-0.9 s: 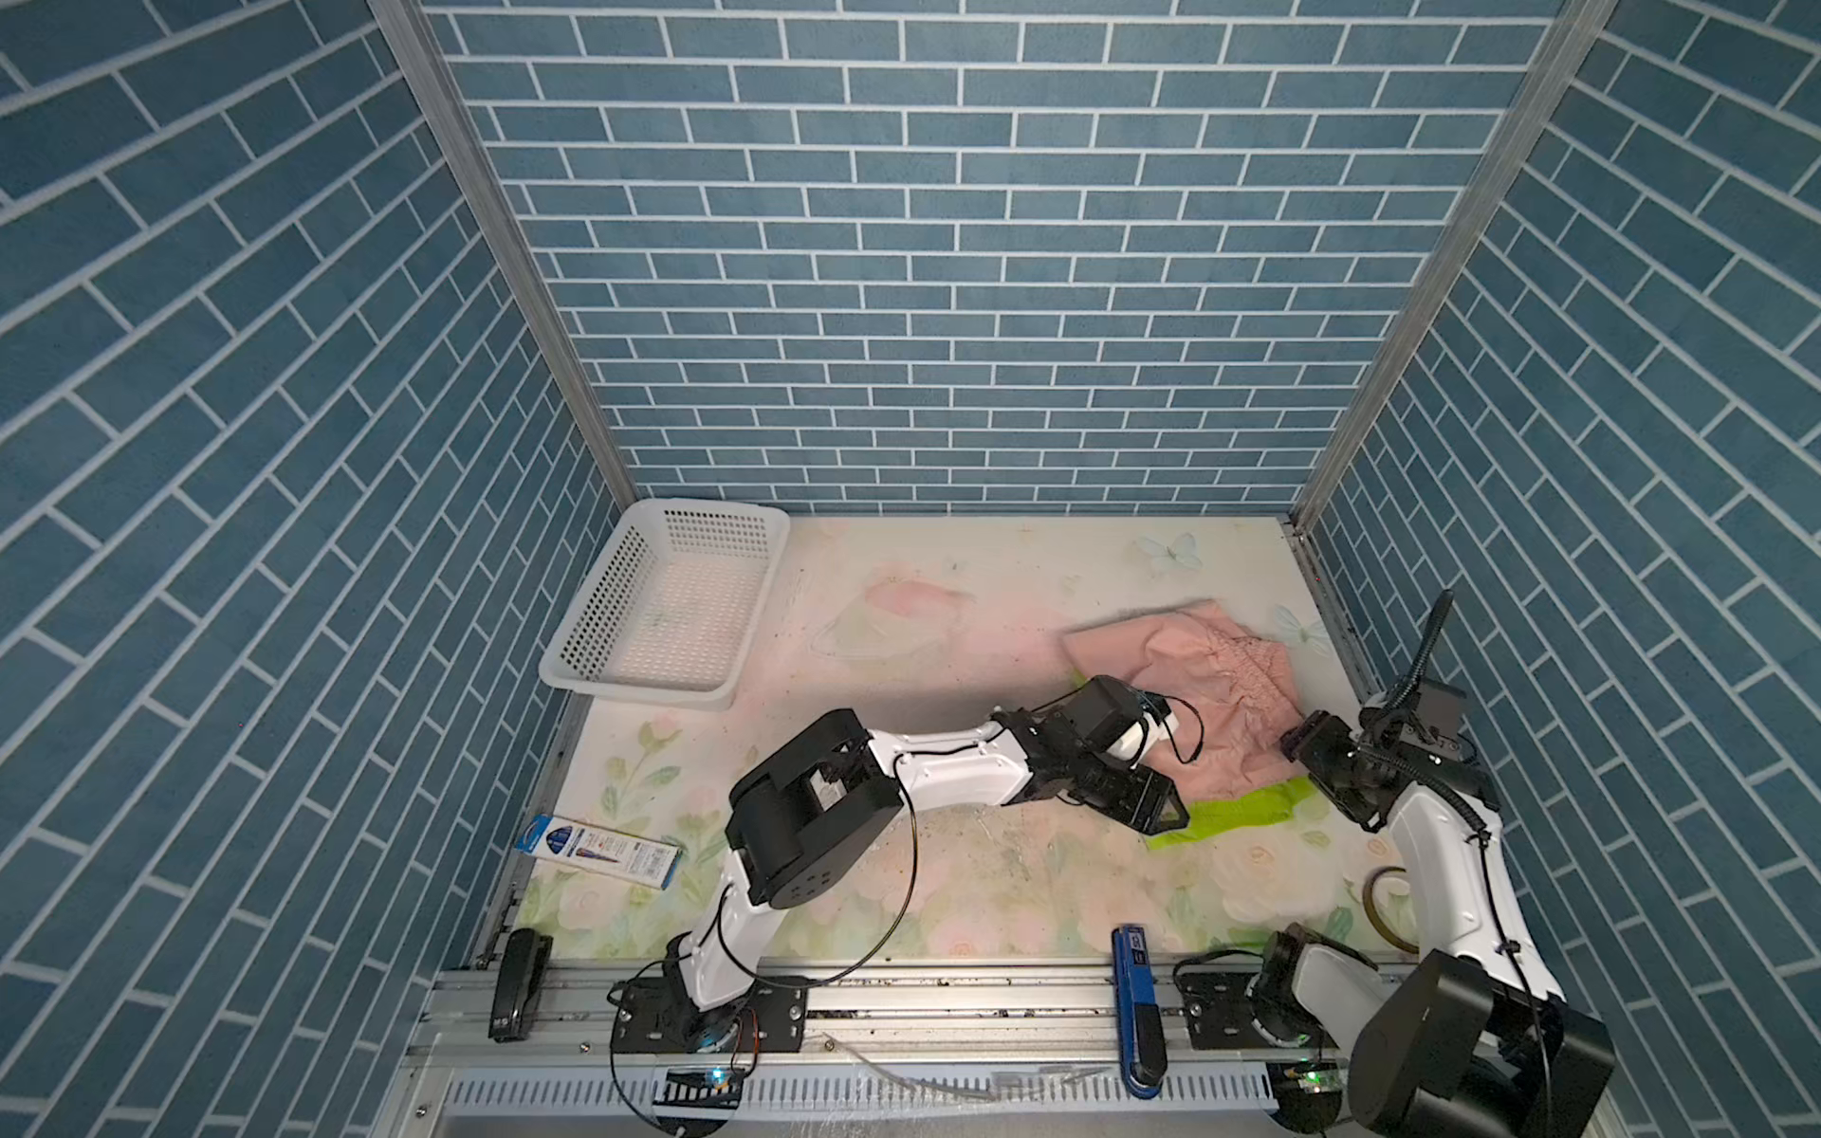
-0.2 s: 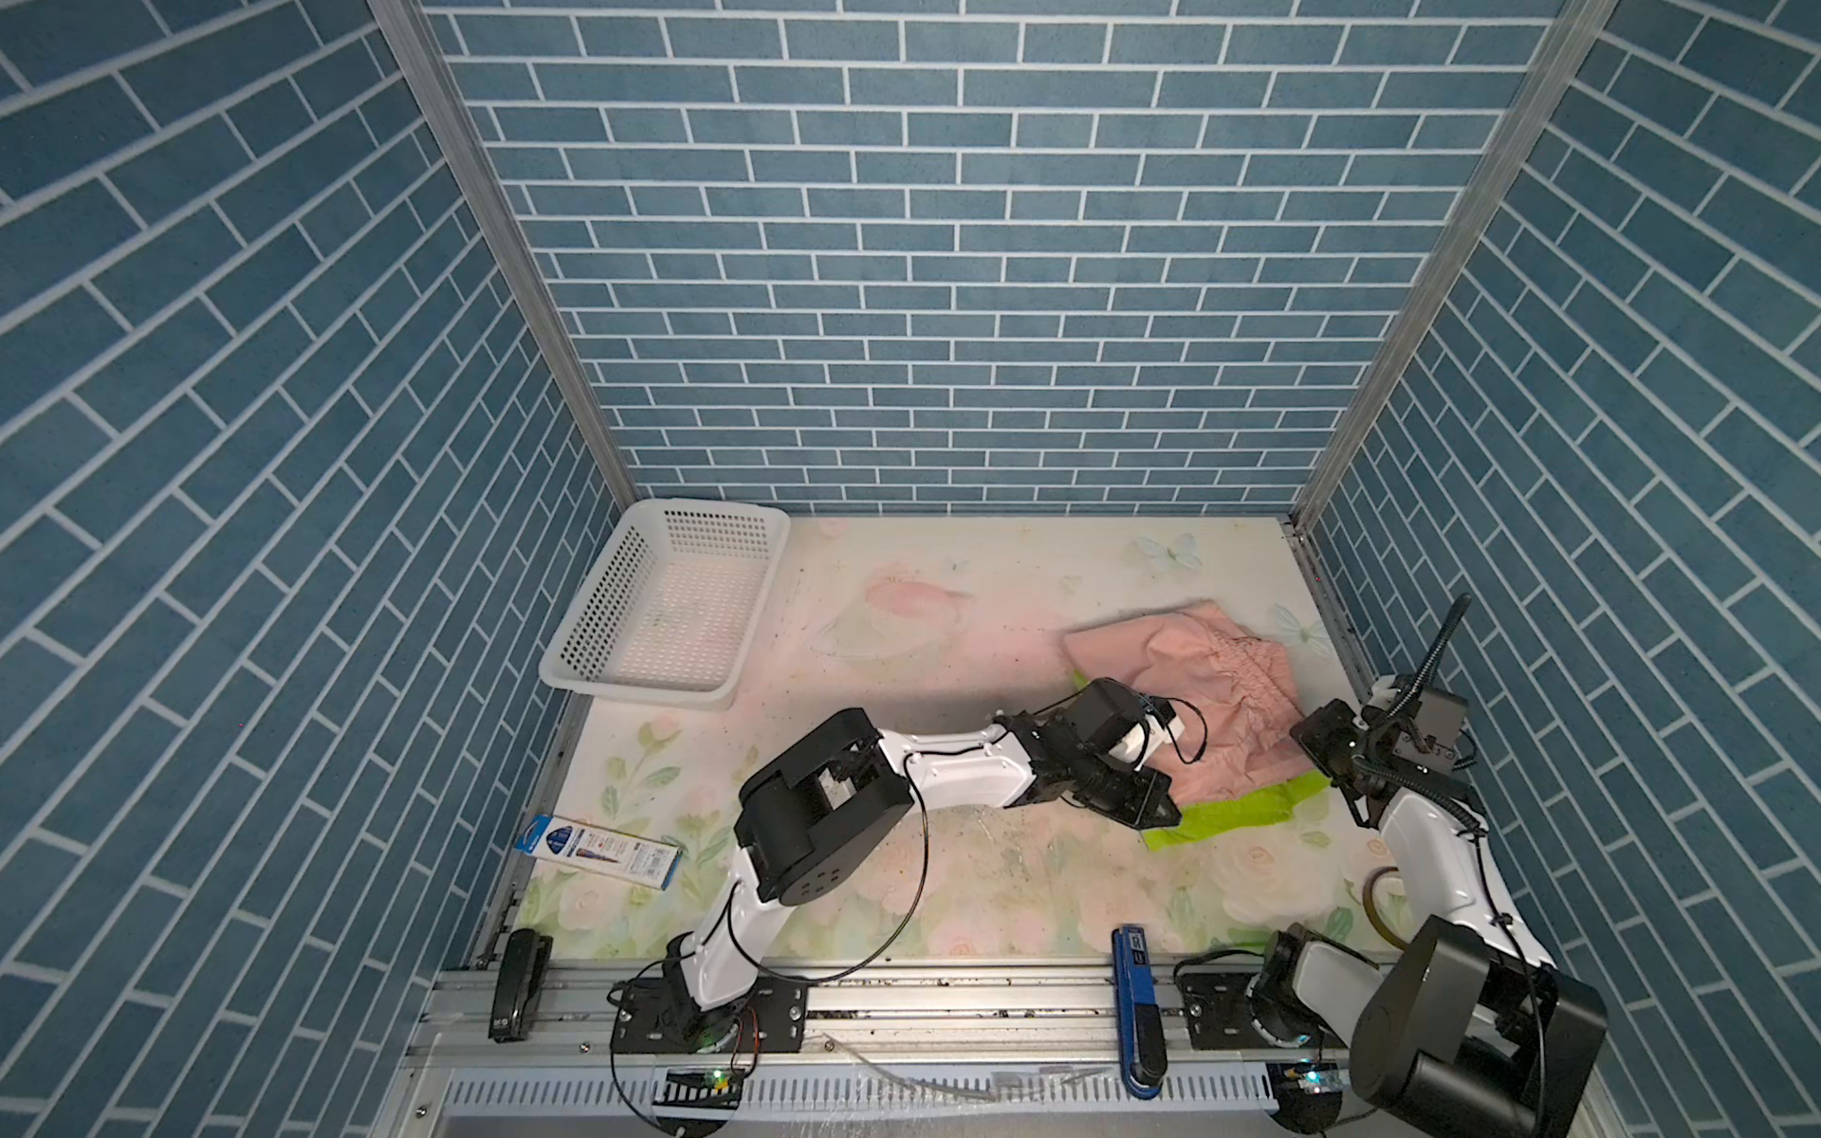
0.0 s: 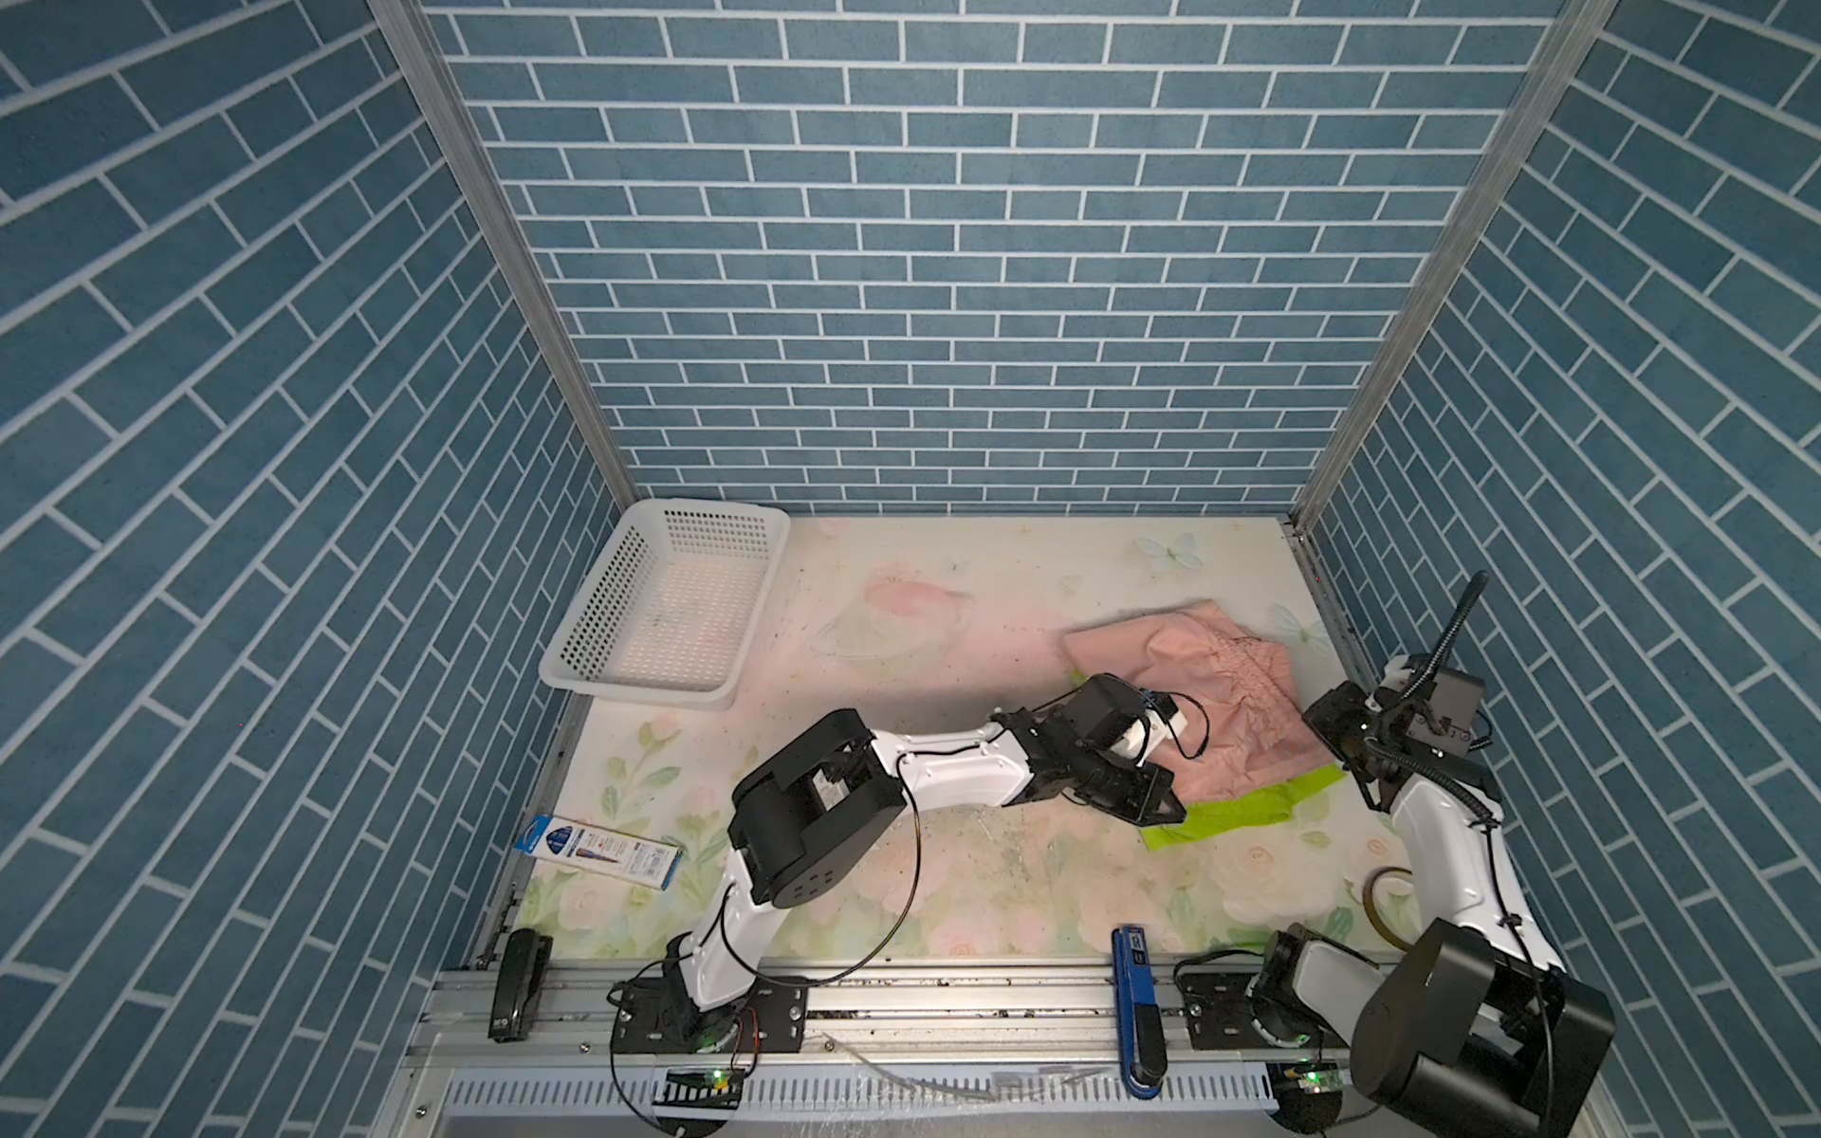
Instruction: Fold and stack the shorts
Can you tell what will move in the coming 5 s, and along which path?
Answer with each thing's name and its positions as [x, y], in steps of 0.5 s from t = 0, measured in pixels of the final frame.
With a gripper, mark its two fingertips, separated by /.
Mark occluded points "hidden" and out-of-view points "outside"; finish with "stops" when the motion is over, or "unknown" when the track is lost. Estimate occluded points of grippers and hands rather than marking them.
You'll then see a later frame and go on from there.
pink shorts: [1198, 700] [1198, 700] [1198, 700] [1198, 700] [1198, 700] [1198, 700] [1198, 704] [1198, 668] [1208, 622] [1218, 592] [1218, 592]
lime green shorts: [1198, 737] [1198, 737] [1198, 737] [1198, 737] [1198, 737] [1198, 737] [1198, 737] [1198, 699] [1210, 650] [1221, 617] [1221, 617]
robot's left gripper: [1182, 814]/[1184, 815] [1148, 807]/[1192, 821] [1134, 802]/[1183, 821] [1155, 800]/[1175, 807] [1170, 797]/[1172, 798] [1130, 811]/[1193, 836] [945, 711]/[1011, 717] [854, 710]/[922, 704] [788, 705]/[862, 695] [707, 675]/[789, 668] [640, 700]/[720, 685]
robot's right gripper: [1314, 706]/[1317, 710] [1287, 731]/[1316, 765] [1287, 744]/[1301, 764] [1296, 740]/[1296, 740] [1319, 727]/[1319, 728] [1326, 677]/[1356, 702] [1173, 692]/[1208, 703] [1161, 695]/[1190, 708] [1186, 606]/[1216, 616] [1204, 592]/[1247, 603] [1242, 709]/[1296, 723]

